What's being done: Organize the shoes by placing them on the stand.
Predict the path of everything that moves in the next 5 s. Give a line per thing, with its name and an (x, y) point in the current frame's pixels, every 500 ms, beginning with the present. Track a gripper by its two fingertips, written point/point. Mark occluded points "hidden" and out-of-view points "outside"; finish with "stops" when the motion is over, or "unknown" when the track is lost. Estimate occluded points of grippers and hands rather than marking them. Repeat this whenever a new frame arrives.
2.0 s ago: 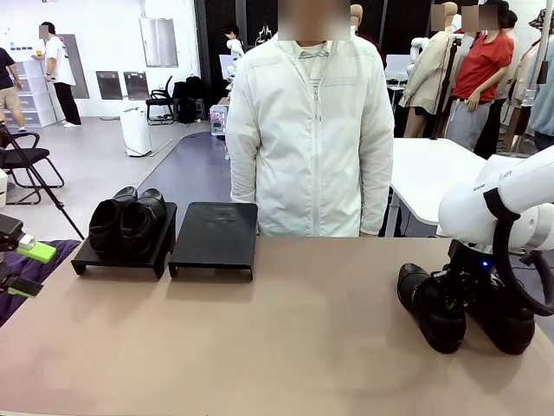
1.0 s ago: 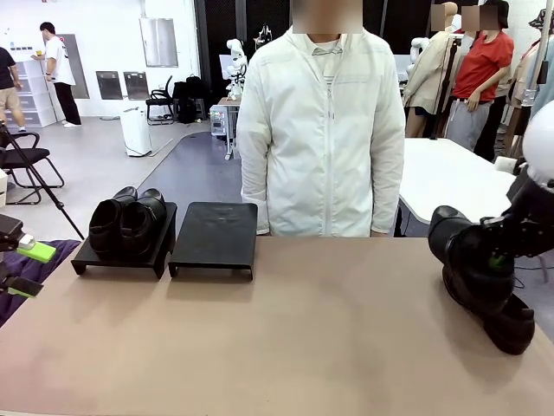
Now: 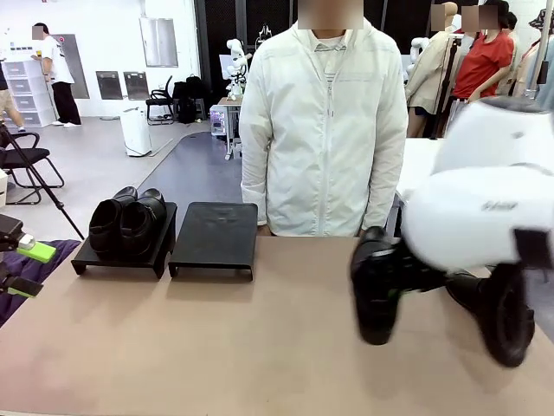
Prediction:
black leather shoe: (375, 284) (291, 307) (271, 322) (269, 330) stops
robot's left gripper: (48, 259)/(39, 290) (48, 259)/(39, 290) (48, 259)/(39, 290) (48, 259)/(39, 290) (48, 259)/(39, 290) (48, 259)/(38, 290) (48, 259)/(38, 290) (48, 259)/(38, 290) (48, 259)/(38, 290) (138, 249)/(112, 283) (336, 332)/(278, 335)
robot's right gripper: (392, 299)/(390, 298) (296, 323)/(294, 322) (286, 333)/(284, 333) (289, 332)/(274, 329) (334, 299)/(298, 291) (490, 281)/(446, 263) outside outside/(541, 239) stops

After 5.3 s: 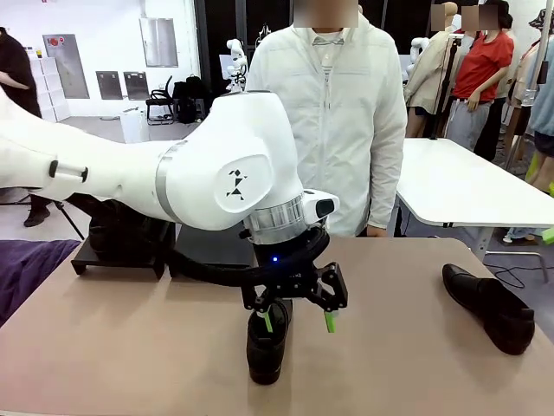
black leather shoe: (269, 332) (269, 332) (270, 332) (270, 332) (269, 332) (269, 332) (267, 325) (261, 289) (217, 249) (194, 244) (191, 236)
robot's left gripper: (331, 327)/(277, 326) (339, 328)/(284, 326) (333, 329)/(288, 322) (322, 338)/(279, 332) (318, 331)/(275, 326) (304, 337)/(278, 333) (289, 337)/(286, 336) (288, 312)/(286, 312) (234, 249)/(233, 248) (199, 256)/(198, 256) (206, 250)/(204, 250)

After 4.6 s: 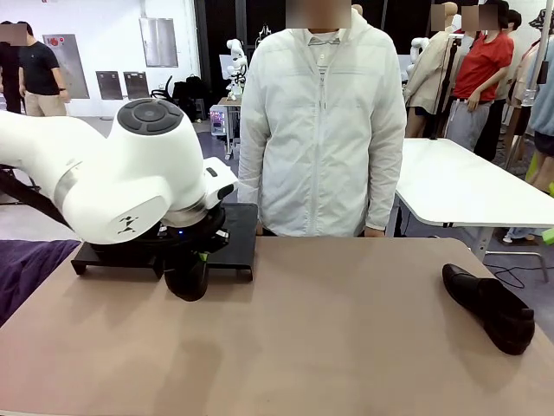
black leather shoe: (191, 244) (191, 234) (187, 199) (200, 216) (197, 223) stops
robot's left gripper: (204, 255)/(203, 255) (203, 241)/(201, 241) (197, 203)/(196, 203) (208, 215)/(207, 215) (203, 223)/(202, 223) (209, 221)/(198, 218) (217, 217)/(187, 210) (205, 233)/(174, 235) (113, 244)/(95, 272) (144, 256)/(121, 278) (139, 254)/(116, 276)

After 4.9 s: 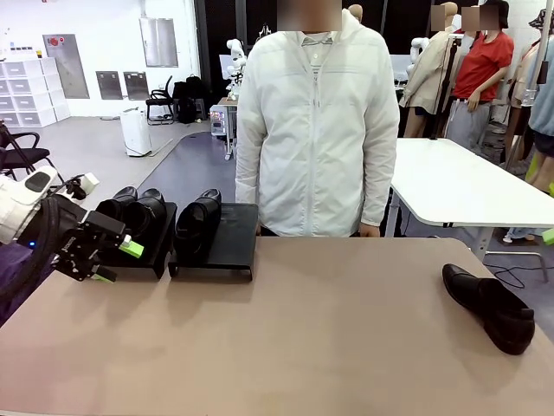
black leather shoe: (490, 309) (490, 309) (490, 309) (490, 309) (490, 309) (490, 309) (490, 309) (489, 308) (492, 305) (501, 293) (462, 298)
robot's right gripper: outside/(545, 240) outside/(545, 240) (523, 266)/(479, 249) (519, 265)/(475, 251) (498, 291)/(458, 292) (492, 289)/(455, 292) (492, 296)/(459, 298) (481, 301)/(466, 302) (480, 300)/(478, 300) (514, 275)/(512, 274) (542, 266)/(540, 265)

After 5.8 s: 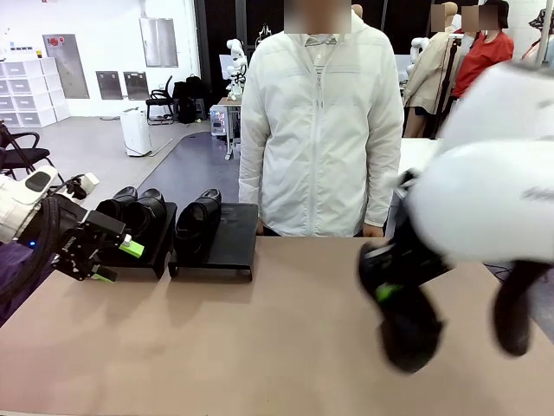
black leather shoe: (400, 306) (326, 327) (295, 336) stops
robot's left gripper: (140, 254)/(116, 276) (140, 254)/(116, 276) (140, 254)/(116, 276) (140, 254)/(116, 276) (139, 254)/(116, 276) (139, 254)/(116, 276) (139, 254)/(116, 276) (139, 254)/(116, 276) (178, 251)/(150, 276) (307, 318)/(254, 330) (309, 320)/(256, 331)
robot's right gripper: (379, 300)/(377, 300) (286, 326)/(284, 326) (288, 321)/(286, 321) (296, 308)/(273, 304) (422, 294)/(378, 283) outside/(548, 279) outside/(527, 281) stops

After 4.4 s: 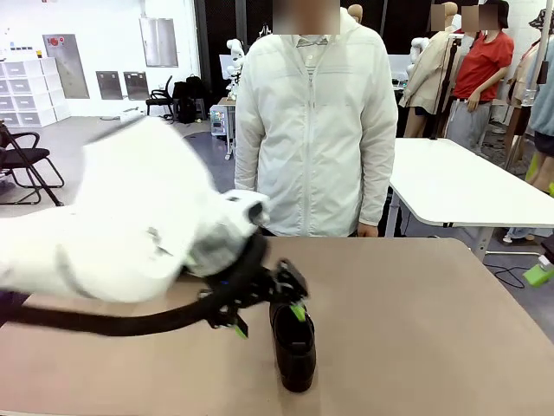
black leather shoe: (293, 337) (293, 337) (293, 337) (293, 337) (293, 337) (293, 337) (293, 337) (293, 337) (277, 312) (261, 286) (248, 266)
robot's left gripper: (299, 313)/(249, 329) (310, 316)/(257, 329) (298, 342)/(247, 350) (304, 322)/(259, 334) (299, 325)/(255, 335) (292, 327)/(250, 337) (287, 330)/(261, 336) (280, 332)/(277, 333) (281, 320)/(279, 320) (247, 262)/(245, 262) (236, 269)/(234, 269)

